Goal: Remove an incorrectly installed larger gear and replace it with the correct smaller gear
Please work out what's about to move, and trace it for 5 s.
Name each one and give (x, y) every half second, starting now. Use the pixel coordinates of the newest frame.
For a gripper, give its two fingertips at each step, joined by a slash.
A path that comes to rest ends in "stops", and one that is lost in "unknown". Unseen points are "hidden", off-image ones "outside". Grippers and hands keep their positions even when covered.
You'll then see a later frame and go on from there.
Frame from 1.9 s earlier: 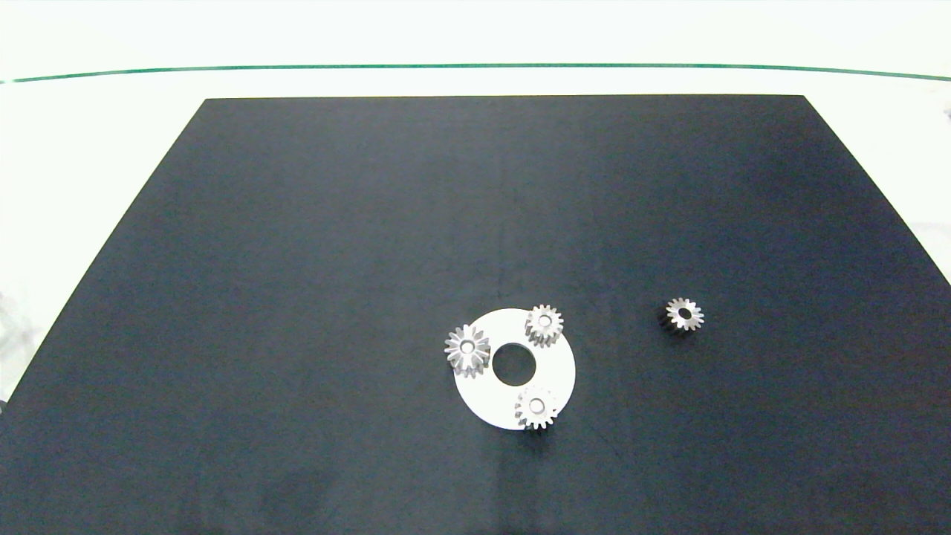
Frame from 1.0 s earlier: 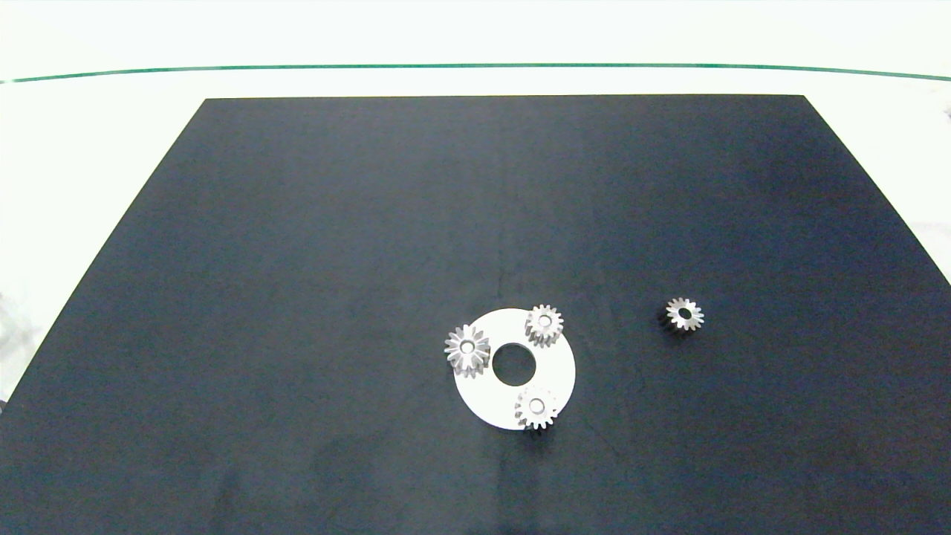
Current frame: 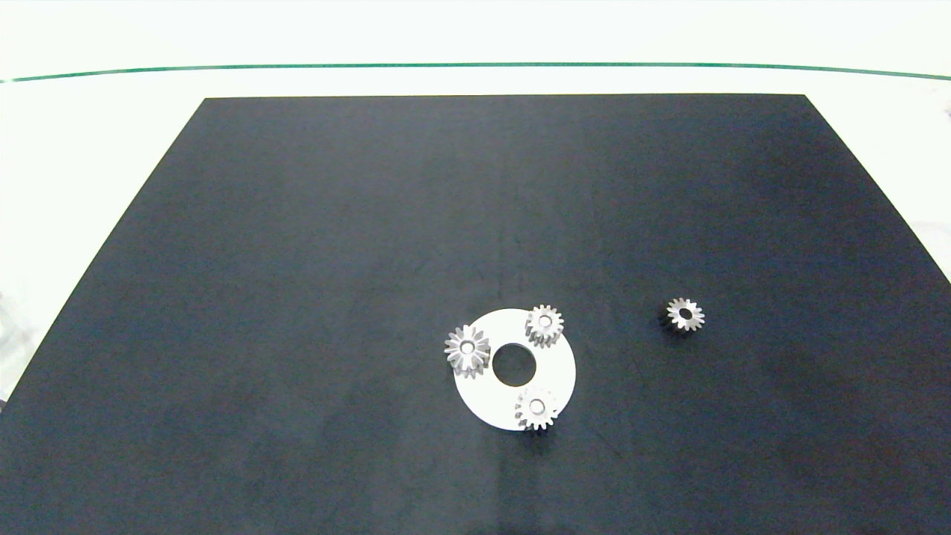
robot's left gripper: outside (73, 444)/outside (214, 395)/(278, 495) (313, 343)/(378, 420) (354, 327)/(417, 400) (397, 327)/(458, 396) (424, 323)/(486, 387) (441, 323)/(503, 386) (446, 325)/(508, 385) (452, 326)/(508, 380) (457, 332)/(504, 377)

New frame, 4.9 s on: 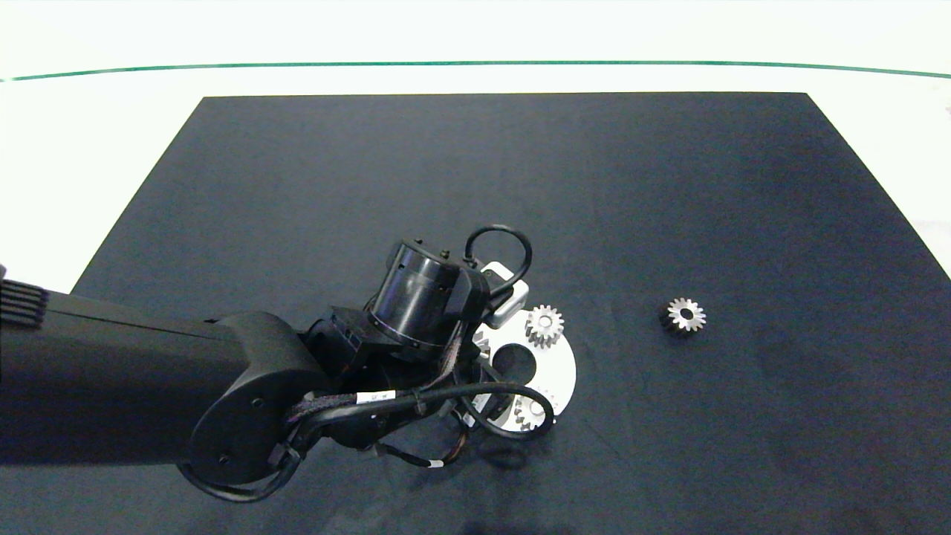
large silver gear: (468, 351) (472, 354) (476, 356) (479, 358) (480, 358) (481, 359) (482, 361) stops
round carrier plate with small gears: (514, 370) (518, 371) (522, 373) (525, 374) (526, 375) (527, 375) stops
robot's left gripper: (456, 330)/(505, 377) (461, 335)/(501, 374) (465, 341)/(496, 370) (470, 348)/(490, 368) (473, 354)/(487, 367) (473, 355)/(486, 368) (471, 357)/(484, 371) (478, 354)/(491, 368) (482, 358)/(496, 372) (461, 334)/(521, 399) (460, 334)/(520, 397)

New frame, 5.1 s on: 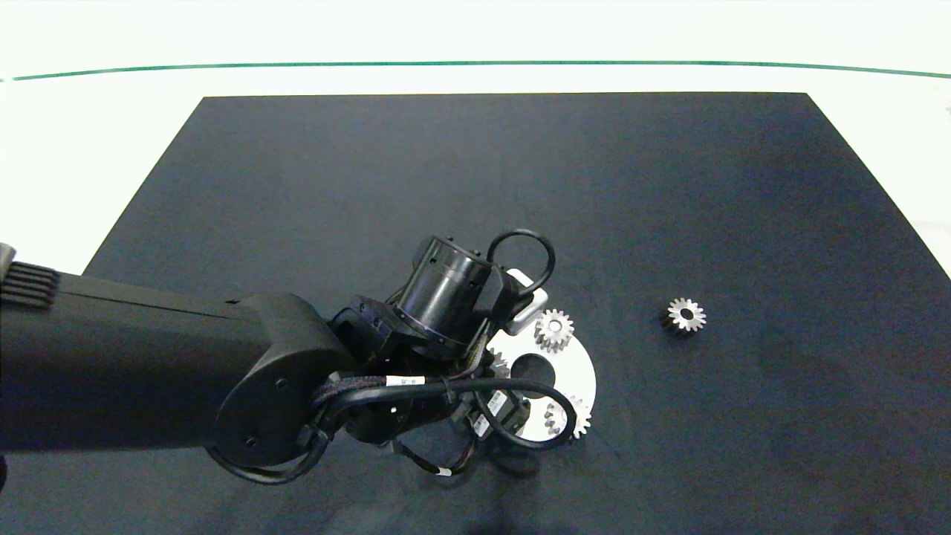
robot's left gripper: (460, 334)/(520, 397) (461, 341)/(514, 396) (464, 349)/(507, 396) (469, 354)/(502, 390) (473, 359)/(497, 385) (475, 366)/(490, 383) (483, 362)/(490, 369) (482, 370)/(482, 371) stops

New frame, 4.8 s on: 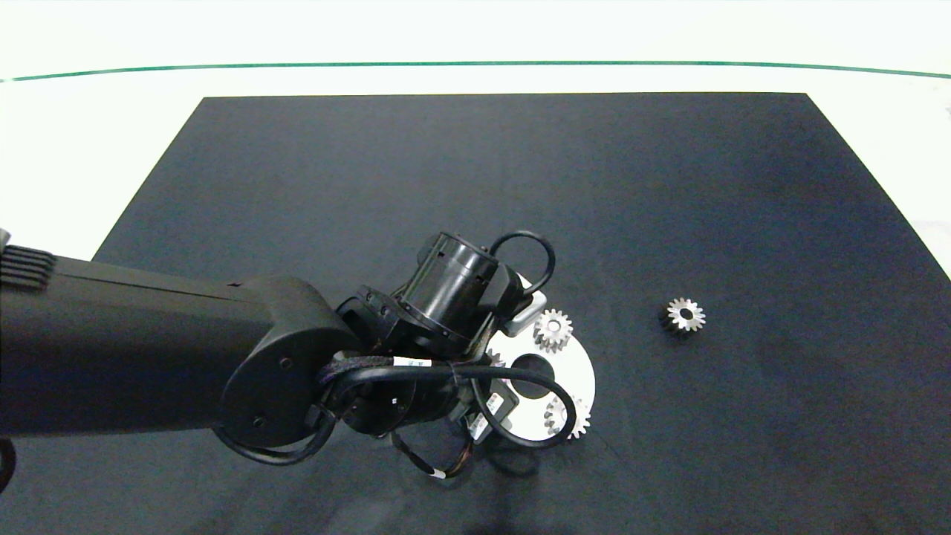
robot's left gripper: (482, 370)/(482, 370) (482, 370)/(482, 370) (476, 374)/(476, 374) (476, 374)/(476, 374) (444, 343)/(504, 409) (442, 342)/(502, 408) (442, 343)/(501, 407) (446, 350)/(495, 405) (451, 358)/(490, 402) (456, 364)/(486, 398) (460, 370)/(481, 393)

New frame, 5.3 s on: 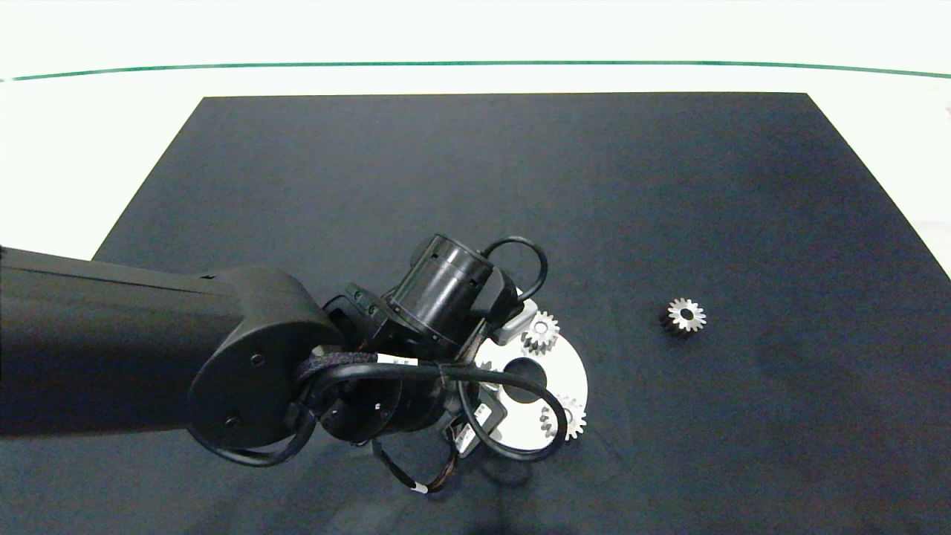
large silver gear: (471, 377) (471, 377) (468, 370) (458, 360) (379, 318) (316, 336) (308, 356) (308, 364) stops
robot's left gripper: (462, 373)/(480, 393) (463, 372)/(480, 391) (461, 362)/(479, 381) (444, 350)/(463, 369) (367, 319)/(386, 335) (299, 337)/(320, 350) (291, 358)/(310, 370) (267, 345)/(335, 387) (247, 345)/(319, 386) (120, 358)/(217, 397) outside/(50, 415)
robot's right gripper: outside outside outside outside outside outside outside outside outside outside (930, 373)/outside

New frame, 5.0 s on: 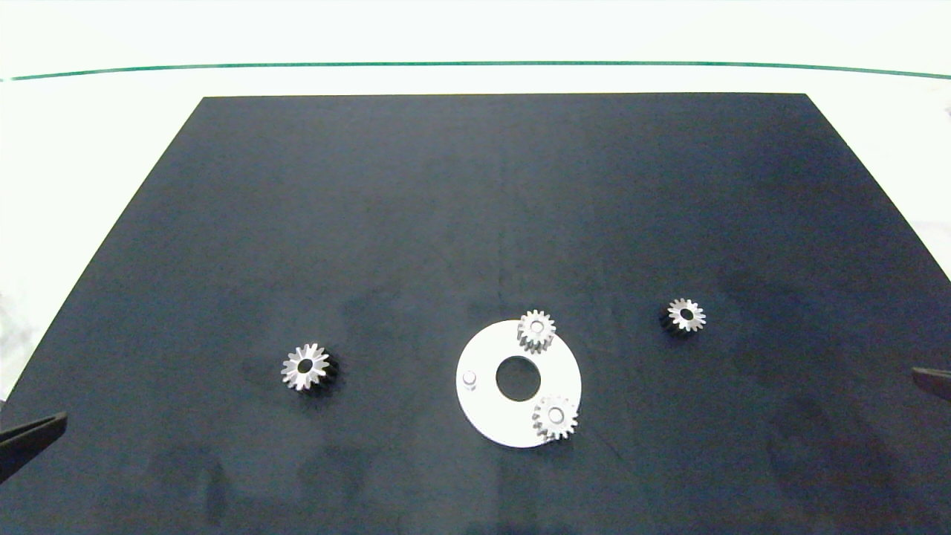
robot's left gripper: outside/(50, 415) outside outside outside outside outside outside outside outside stops
robot's right gripper: (930, 373)/outside (797, 353)/(876, 325) (725, 341)/(794, 313) (684, 333)/(747, 307) (661, 328)/(723, 303) (655, 322)/(712, 299) (658, 323)/(706, 302) (661, 321)/(698, 304) (668, 319)/(697, 306) (675, 319)/(693, 311) (681, 320)/(692, 315)

